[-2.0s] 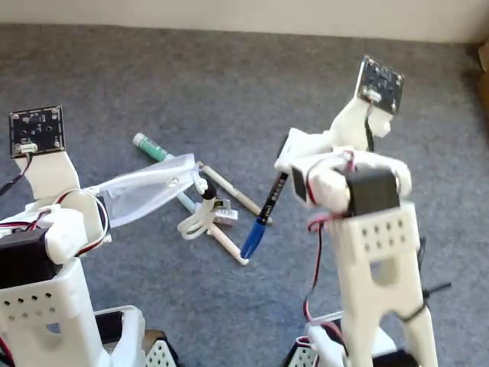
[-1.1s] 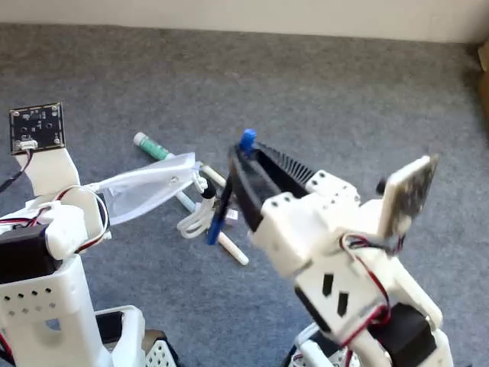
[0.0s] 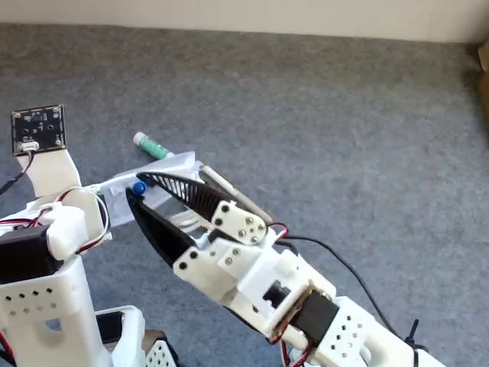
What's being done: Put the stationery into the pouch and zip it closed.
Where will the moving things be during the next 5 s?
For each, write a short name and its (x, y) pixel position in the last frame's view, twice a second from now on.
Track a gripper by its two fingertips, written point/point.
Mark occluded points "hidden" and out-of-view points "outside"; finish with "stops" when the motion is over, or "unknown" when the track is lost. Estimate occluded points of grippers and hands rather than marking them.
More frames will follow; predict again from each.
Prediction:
blue and black marker: (141, 193) (146, 206) (122, 204) (98, 202) (67, 201) (59, 205) (59, 206) (61, 205) stops
translucent white zipper pouch: (141, 189) (143, 190) (135, 191) (128, 192) (98, 195) (85, 197) stops
beige pen: (236, 193) (236, 193) (236, 193) (236, 193) (236, 193) (236, 193) hidden hidden (236, 193) (243, 194) (248, 194)
green and white glue stick: (157, 151) (154, 150) (150, 148) (145, 146) (138, 146) stops
left gripper: (94, 204)/(99, 207) (95, 204)/(99, 207) (88, 205)/(92, 208) (81, 206)/(85, 209) (57, 210)/(62, 213) (44, 214)/(48, 217) stops
right gripper: (127, 189)/(138, 175) (137, 214)/(144, 203) (142, 222)/(151, 203) (147, 230)/(159, 203) (180, 216)/(201, 192) (206, 188)/(235, 176) (215, 195)/(241, 179) (217, 193)/(242, 177) (220, 195)/(242, 180) (230, 194)/(248, 182) (237, 191)/(247, 183)

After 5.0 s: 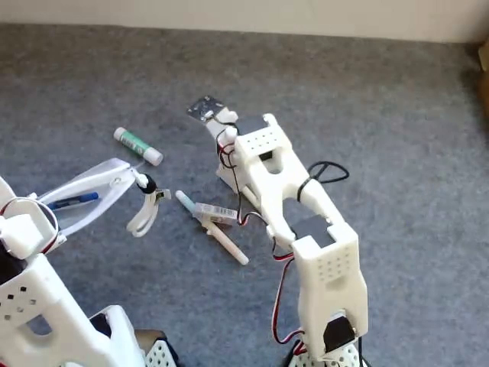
beige pen: (248, 194) (248, 194) (246, 198) (247, 193) (246, 188) (246, 185) (245, 182) (232, 176) (205, 192) (178, 194) (152, 195)
right gripper: (237, 191)/(247, 183) (235, 191)/(244, 184) (232, 190)/(241, 184) (232, 184)/(241, 178) (232, 175)/(243, 169) (232, 163)/(246, 157) (233, 151)/(249, 144) (222, 152)/(239, 144) (199, 167)/(219, 158) (174, 173)/(197, 162) (150, 179)/(175, 166)

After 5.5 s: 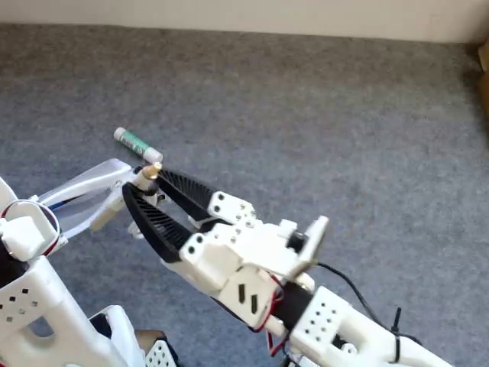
beige pen: (125, 197) (115, 202) (107, 193) (98, 180) (90, 168) (89, 186) (88, 204) (77, 203) (76, 202) (76, 202) (72, 203)
right gripper: (125, 185)/(153, 171) (110, 186)/(131, 172) (101, 176)/(122, 162) (93, 163)/(117, 149) (85, 150)/(111, 136) (90, 150)/(119, 129) (95, 150)/(127, 122) (103, 149)/(137, 121) (138, 138)/(174, 116) (181, 169)/(216, 152) (198, 202)/(231, 186)

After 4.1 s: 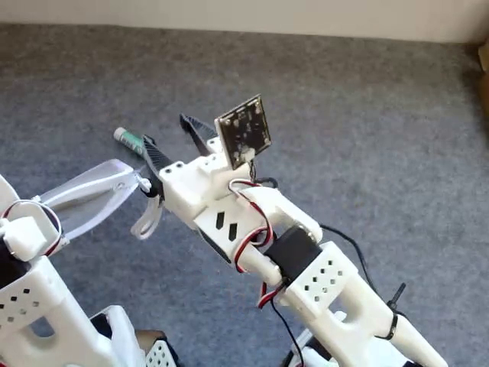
lilac eraser with barcode: hidden hidden hidden (216, 213) hidden hidden hidden hidden hidden (247, 216) (247, 215)
left gripper: (44, 218)/(48, 221) (44, 218)/(48, 221) (38, 220)/(43, 223) (34, 222)/(39, 225) stops
right gripper: (144, 136)/(181, 115) (190, 177)/(224, 162) (197, 207)/(230, 191) (198, 225)/(227, 207) (201, 232)/(227, 210) (206, 226)/(229, 206) (211, 221)/(231, 203) (218, 217)/(236, 202) (226, 214)/(241, 202) (233, 211)/(245, 202) (234, 209)/(246, 200)

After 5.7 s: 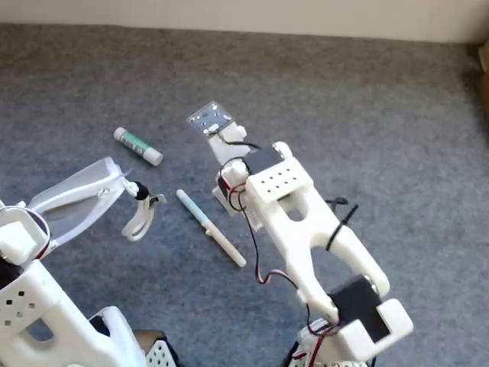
lilac eraser with barcode: (248, 213) (234, 214) (219, 216) (209, 180) (209, 172) (204, 173) (188, 187) (145, 207) (101, 201) (70, 204) (63, 213)
right gripper: (235, 206)/(248, 198) (223, 206)/(237, 199) (212, 205)/(227, 200) (202, 182)/(220, 177) (199, 164)/(217, 157) (195, 166)/(214, 156) (180, 182)/(201, 167) (134, 207)/(150, 188) (87, 201)/(102, 182) (55, 205)/(68, 186) (50, 217)/(60, 199)

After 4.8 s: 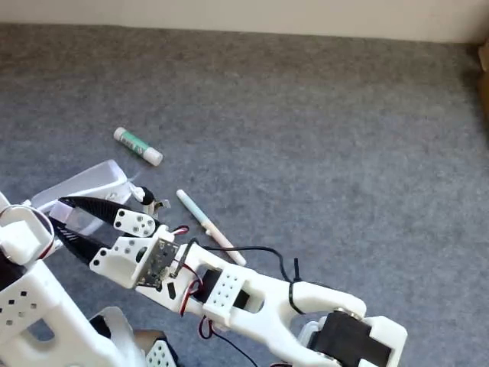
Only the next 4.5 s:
translucent white zipper pouch: (78, 203) (78, 203) (79, 202) (79, 202) (79, 202) (79, 202) (55, 208) (21, 218) (12, 220) (12, 220)
lilac eraser with barcode: (63, 213) (63, 213) (66, 211) (66, 210) (64, 209) (63, 209) (42, 212) (14, 216) (11, 213) (11, 213)
right gripper: (50, 217)/(60, 199) (50, 217)/(60, 199) (55, 211)/(67, 186) (57, 208)/(73, 179) (63, 211)/(77, 182) (73, 217)/(86, 186) (103, 223)/(118, 195) (141, 220)/(158, 198) (151, 188)/(177, 169) (144, 175)/(168, 156)

